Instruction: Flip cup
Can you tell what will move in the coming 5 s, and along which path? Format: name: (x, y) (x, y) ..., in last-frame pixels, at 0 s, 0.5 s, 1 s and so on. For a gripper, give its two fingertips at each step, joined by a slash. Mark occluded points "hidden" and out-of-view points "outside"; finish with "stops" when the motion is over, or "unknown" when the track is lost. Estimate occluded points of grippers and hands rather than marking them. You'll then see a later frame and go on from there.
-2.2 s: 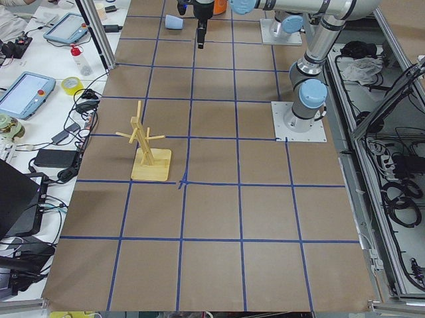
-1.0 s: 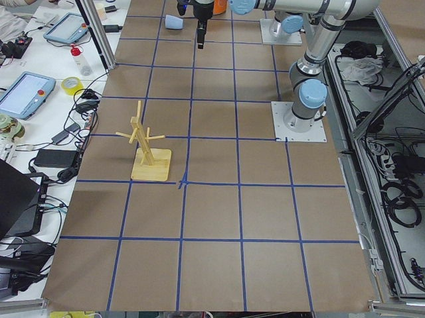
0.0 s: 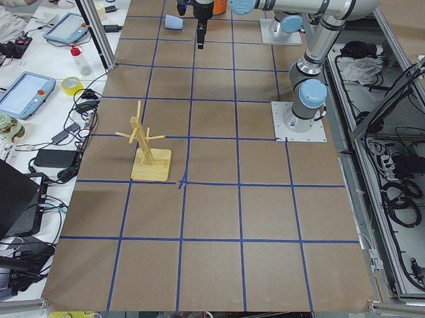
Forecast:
light blue cup: (174, 23) (174, 23) (174, 23) (174, 23) (173, 23) (173, 28) (176, 43) (178, 58) (182, 69) (186, 73) (187, 74)
robot's right gripper: outside outside (173, 17)/(177, 10) (173, 28)/(176, 20) (174, 31)/(177, 24) (173, 32)/(175, 26) (179, 50)/(174, 43) (184, 65)/(173, 60) (189, 73)/(177, 69) (194, 76)/(182, 73) (196, 75)/(183, 72)

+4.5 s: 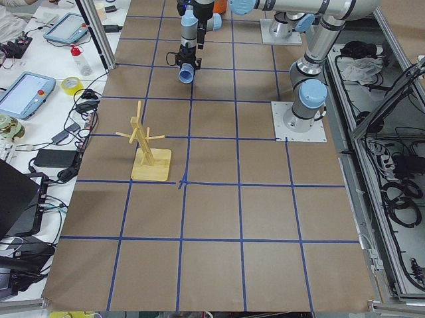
robot's left gripper: (200, 50)/(202, 36) (200, 50)/(202, 36) (200, 50)/(202, 36) (197, 44)/(199, 28) (190, 48)/(192, 30) (184, 60)/(183, 41) (181, 67)/(180, 49) (180, 74)/(180, 57) (181, 79)/(180, 63) (184, 73)/(183, 60) (185, 72)/(183, 58)
robot's right gripper: (194, 76)/(182, 73) (196, 74)/(183, 72) (201, 59)/(186, 55) (198, 25)/(184, 19) outside outside outside outside stops

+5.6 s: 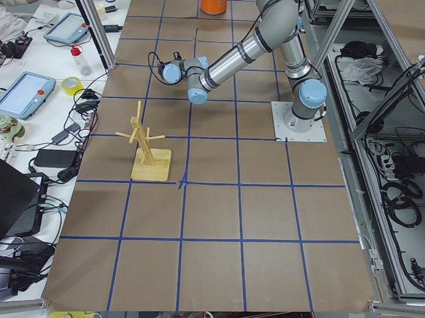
light blue cup: (181, 70) (173, 79) (166, 89) (160, 98) (158, 101) (157, 105) stops
robot's left gripper: (182, 63)/(181, 62) (176, 63)/(175, 63) (166, 71)/(166, 70) (160, 94)/(161, 93) (160, 106)/(161, 105) (160, 99)/(161, 99) (158, 99)/(159, 99) (159, 101)/(160, 100) (158, 104)/(162, 97) (158, 96)/(165, 84) (179, 66)/(184, 53)

